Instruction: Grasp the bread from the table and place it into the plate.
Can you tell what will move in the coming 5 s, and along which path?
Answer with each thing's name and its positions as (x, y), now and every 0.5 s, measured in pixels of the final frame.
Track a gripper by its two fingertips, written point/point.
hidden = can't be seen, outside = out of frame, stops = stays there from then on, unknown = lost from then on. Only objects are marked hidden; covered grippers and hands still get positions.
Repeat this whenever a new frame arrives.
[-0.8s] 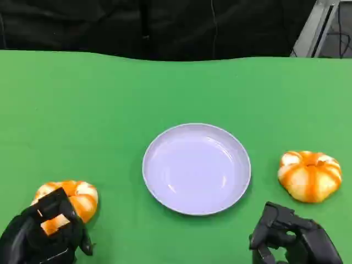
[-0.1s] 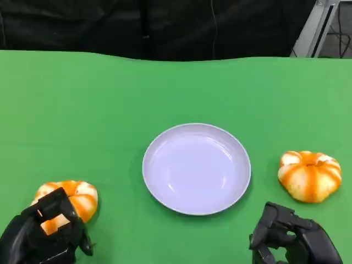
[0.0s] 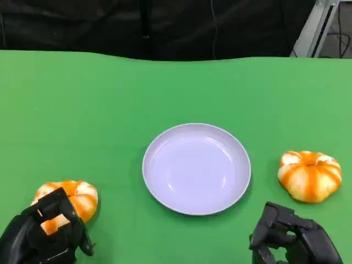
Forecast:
left gripper: (89, 253)/(84, 234) (84, 221)/(96, 207) (88, 229)/(97, 183) (87, 231)/(90, 177) (86, 234)/(84, 171) (92, 236)/(86, 175) (92, 234)/(83, 178) (90, 231)/(80, 174) (92, 227)/(81, 169) (81, 232)/(70, 176) (76, 231)/(68, 183)

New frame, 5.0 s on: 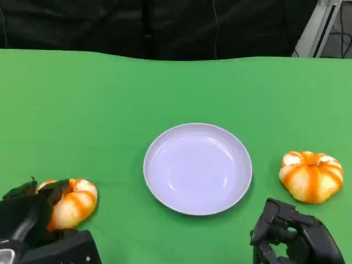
orange-striped bread bun: (65, 205) (68, 202) (75, 192) (88, 173) (126, 149) (171, 144) (188, 153) (187, 159) (187, 164) stops
left gripper: (76, 231)/(68, 183) (76, 224)/(75, 187) (84, 214)/(80, 177) (98, 196)/(92, 159) (133, 174)/(130, 136) (175, 169)/(176, 132) (188, 177)/(193, 139) (175, 189)/(183, 138) (162, 202)/(174, 137) (134, 221)/(139, 167) (102, 242)/(99, 204)

